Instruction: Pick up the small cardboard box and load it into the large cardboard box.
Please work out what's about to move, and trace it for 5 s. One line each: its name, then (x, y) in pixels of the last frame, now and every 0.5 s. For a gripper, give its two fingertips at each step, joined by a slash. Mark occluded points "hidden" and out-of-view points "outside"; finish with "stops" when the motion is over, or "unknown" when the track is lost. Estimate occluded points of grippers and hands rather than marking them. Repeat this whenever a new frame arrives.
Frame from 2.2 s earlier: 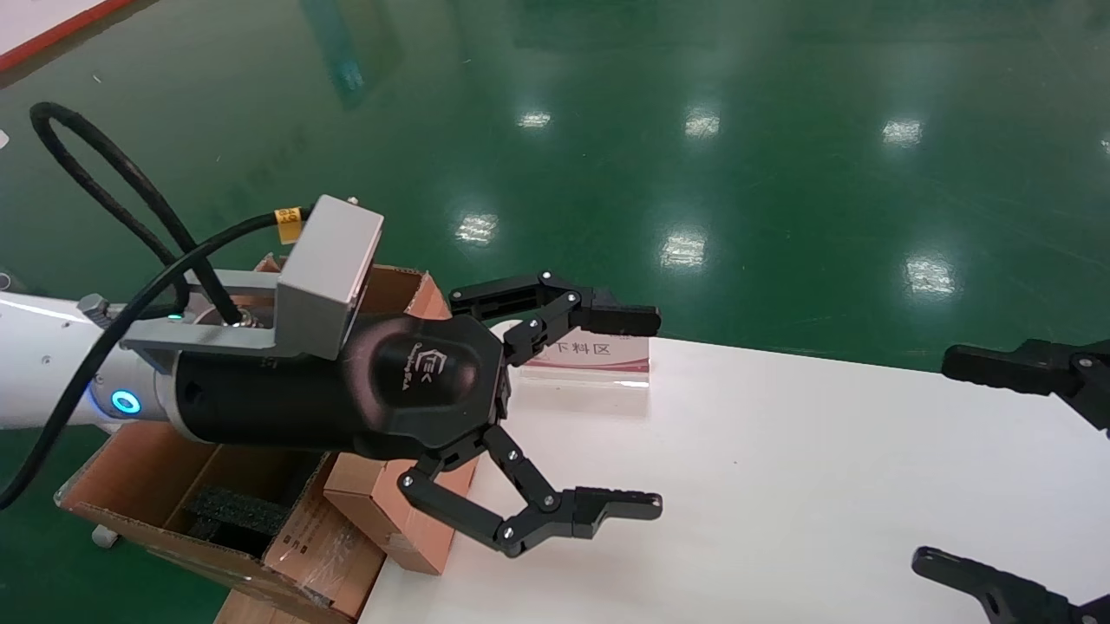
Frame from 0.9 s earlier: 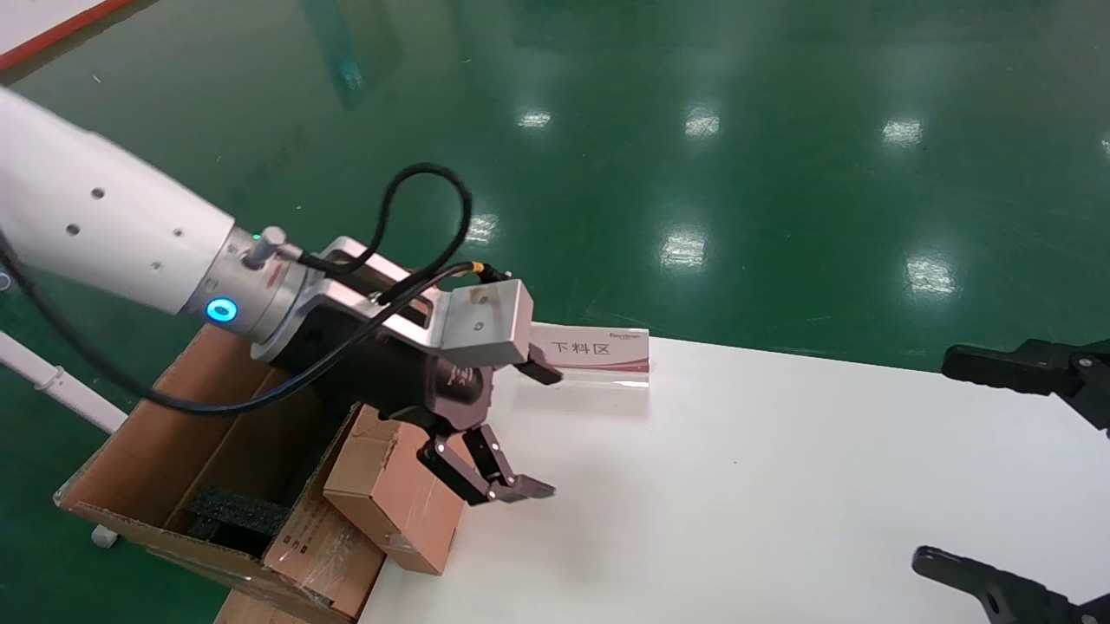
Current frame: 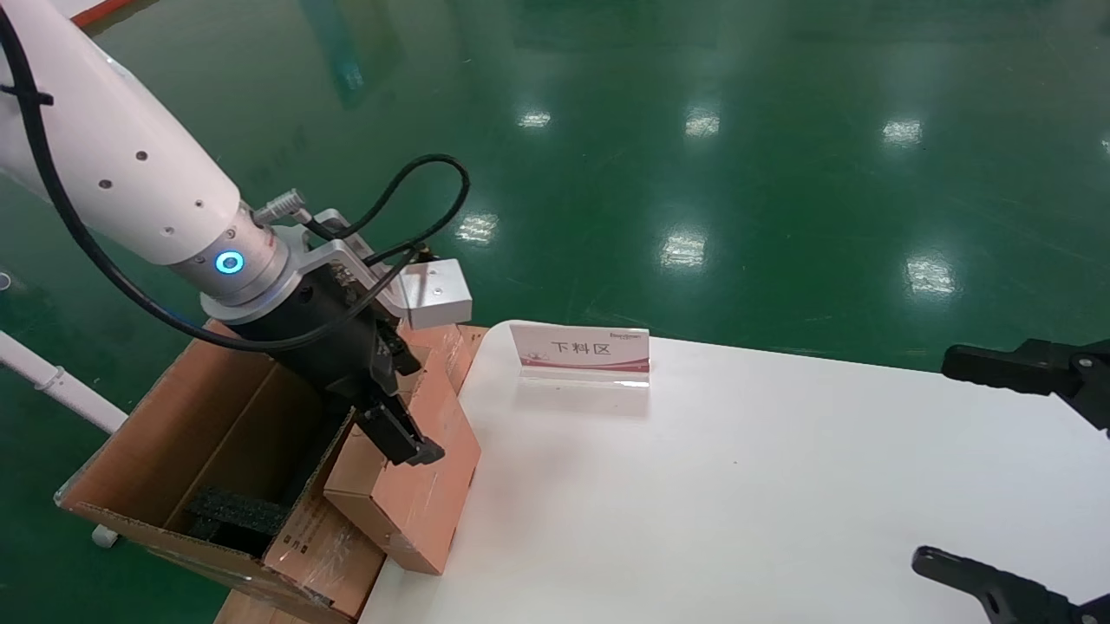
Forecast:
small cardboard box: (402, 459) (402, 459) (402, 459) (402, 459) (404, 459) (410, 455) (404, 432) (351, 328) (299, 224) (236, 168) (186, 262)
robot's left gripper: (453, 434)/(444, 360) (427, 426)/(405, 361) (416, 445)/(392, 383) (418, 458)/(393, 397) (418, 457)/(393, 396) (418, 456)/(396, 400) (417, 448)/(403, 412) (448, 345)/(441, 332) (367, 69)/(360, 61) (221, 126)/(214, 117) (169, 220)/(161, 213)
robot's right gripper: outside/(1103, 420) outside/(1103, 420) outside/(1103, 420) outside/(1103, 420) outside/(1103, 419) outside/(1090, 426) (1055, 578)/(1059, 448) (1047, 562)/(1052, 457) (1071, 605)/(1074, 435) outside/(1099, 421) outside/(1103, 419)

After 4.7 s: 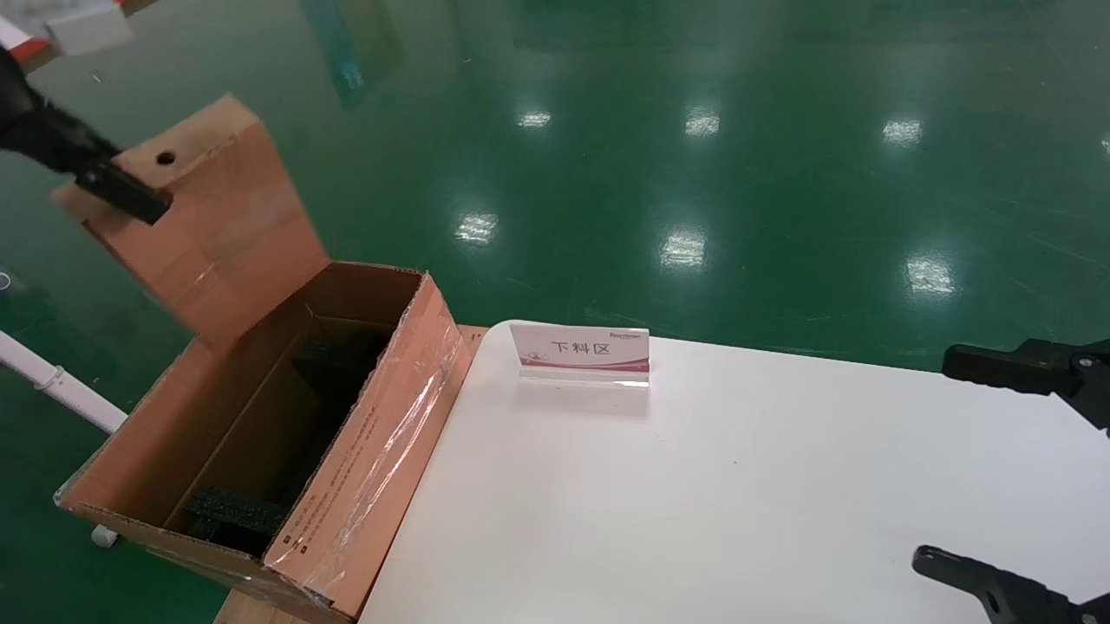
small cardboard box: (194, 222) (180, 289) (182, 331) (175, 350) (168, 368) (161, 387) (179, 384) (196, 382) (204, 382) (206, 384) (219, 367)
robot's left gripper: (189, 173)/(182, 164) (166, 242)/(158, 236) (172, 287)/(164, 281) (189, 314)/(181, 310) (173, 335)/(165, 330) (162, 345)/(154, 341) (171, 339)/(163, 335) (188, 338)/(179, 334) (194, 346)/(186, 342) (193, 349)/(185, 345) (198, 338)/(189, 333)

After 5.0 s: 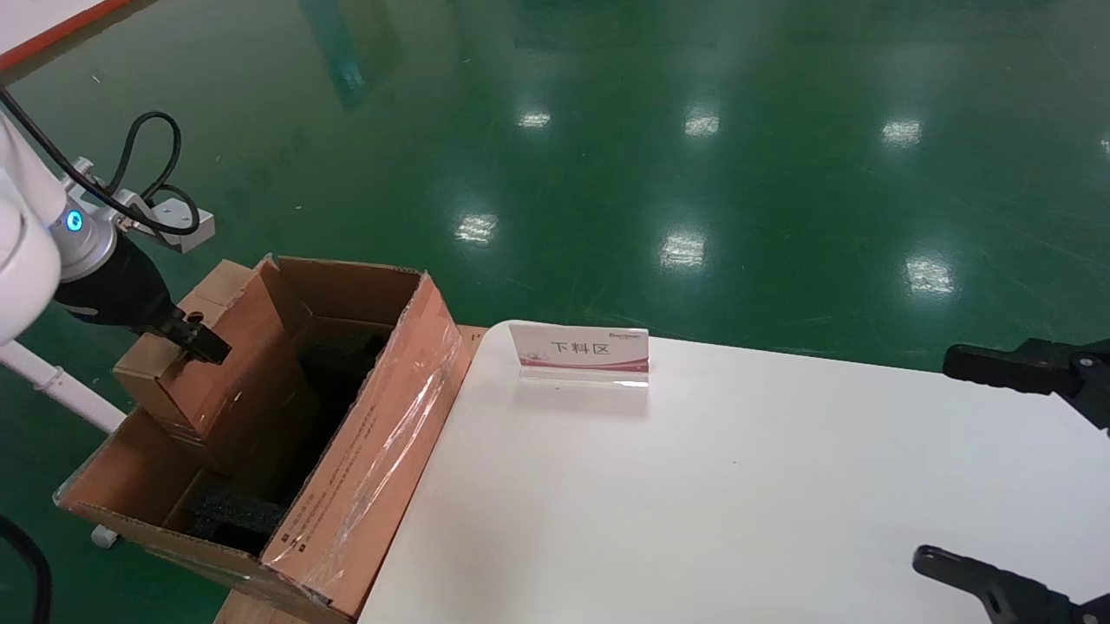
small cardboard box: (219, 367) (220, 390) (217, 393) (252, 428) (288, 463) (295, 470) stops
robot's left gripper: (198, 338)/(189, 333) (203, 358)/(195, 353) (199, 367)/(191, 363) (201, 368)/(185, 360) (219, 364)/(184, 344) (320, 299)/(277, 268) (401, 255)/(359, 213) (462, 261)/(426, 218) (564, 273)/(536, 227) (618, 276)/(592, 218) (633, 330)/(614, 232)

